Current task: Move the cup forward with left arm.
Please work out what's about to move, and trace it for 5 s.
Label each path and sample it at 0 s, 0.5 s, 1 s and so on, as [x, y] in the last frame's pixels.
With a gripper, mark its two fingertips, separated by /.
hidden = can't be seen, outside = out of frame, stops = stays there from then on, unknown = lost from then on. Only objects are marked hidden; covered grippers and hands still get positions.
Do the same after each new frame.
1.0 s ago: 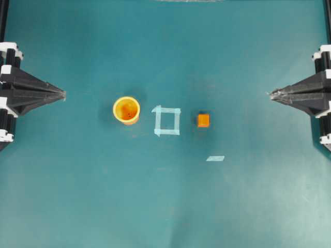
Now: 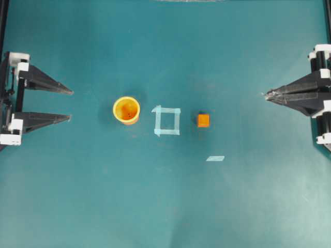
orange plastic cup: [126, 111] [126, 111] [126, 111] [126, 111] [127, 111] [131, 111] [134, 112] [134, 114] [129, 116] [124, 121] [118, 136]
robot's left gripper: [74, 88]/[72, 120] [90, 91]/[89, 124] [103, 100]/[103, 131] [111, 96]/[113, 125] [118, 95]/[120, 125] [129, 104]/[129, 133] [138, 102]/[138, 132] [141, 101]/[142, 127] [136, 104]/[136, 130] [129, 105]/[129, 133] [124, 123]/[121, 151]

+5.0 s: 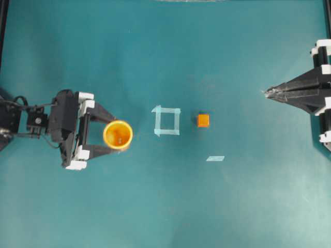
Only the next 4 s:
orange plastic cup: [118, 135] [122, 167] [123, 194] [123, 213] [117, 225] [119, 232] [119, 236] [119, 238] [119, 239]
robot's left gripper: [124, 122]/[121, 151] [130, 156]/[123, 184] [132, 180]/[123, 209] [133, 199]/[122, 228] [127, 210]/[116, 240] [131, 217]/[119, 247] [128, 221]/outside [130, 223]/outside [129, 224]/outside

